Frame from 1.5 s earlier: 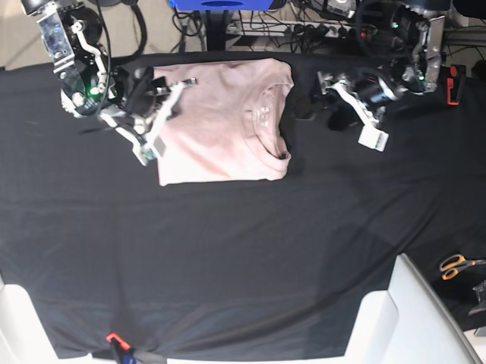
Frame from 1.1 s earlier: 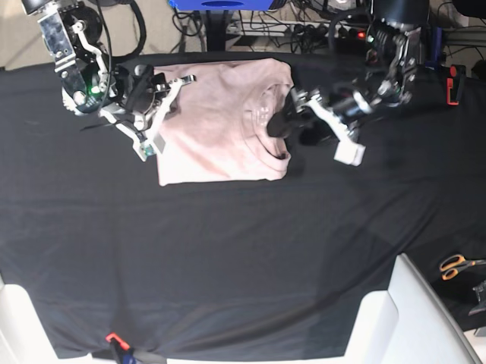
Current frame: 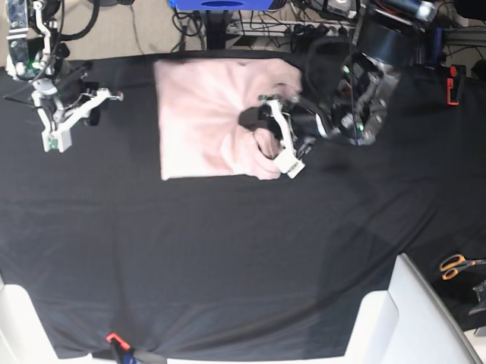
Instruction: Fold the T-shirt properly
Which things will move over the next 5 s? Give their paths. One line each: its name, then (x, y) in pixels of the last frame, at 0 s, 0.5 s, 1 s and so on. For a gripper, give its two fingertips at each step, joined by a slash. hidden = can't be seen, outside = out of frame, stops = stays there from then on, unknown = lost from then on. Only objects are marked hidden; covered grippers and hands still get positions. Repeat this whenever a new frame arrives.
pink T-shirt: (226, 118) (230, 119) (260, 168) (253, 167) (247, 166) (242, 167) stops
robot's left gripper: (250, 123)/(247, 121) (252, 147)/(251, 143) (254, 200)/(255, 195) (232, 191)/(232, 186) (235, 189)/(235, 185) (234, 221)/(240, 176) (238, 293)/(233, 242) (255, 167)/(255, 167) (261, 135)/(261, 135) (281, 116)/(281, 115) (299, 143)/(299, 143)
robot's right gripper: (95, 127)/(95, 127) (103, 115)/(102, 115) (103, 112)/(102, 112) (102, 111)/(101, 111) (102, 112)/(101, 112) (102, 112)/(102, 112) (104, 112)/(103, 112) (137, 122)/(136, 122) (137, 122)/(137, 122) (136, 122)/(136, 122) (182, 127)/(181, 127)

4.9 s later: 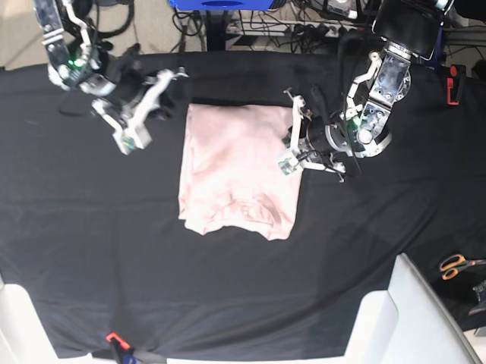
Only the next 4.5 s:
robot's left gripper: (288, 143)/(288, 143) (409, 123)/(409, 123) (402, 102)/(402, 102) (400, 102)/(400, 102) (399, 103)/(399, 102) (399, 102)/(399, 102) (385, 98)/(385, 98) (385, 98)/(385, 98) (370, 81)/(369, 81) outside
robot's right gripper: (174, 123)/(174, 124) (214, 135)/(213, 135) (185, 124)/(185, 124) (210, 149)/(210, 149) (202, 132)/(201, 132) (212, 160)/(212, 160) (195, 211)/(195, 211) (182, 219)/(182, 219) (133, 219)/(133, 219) (96, 61)/(96, 61)

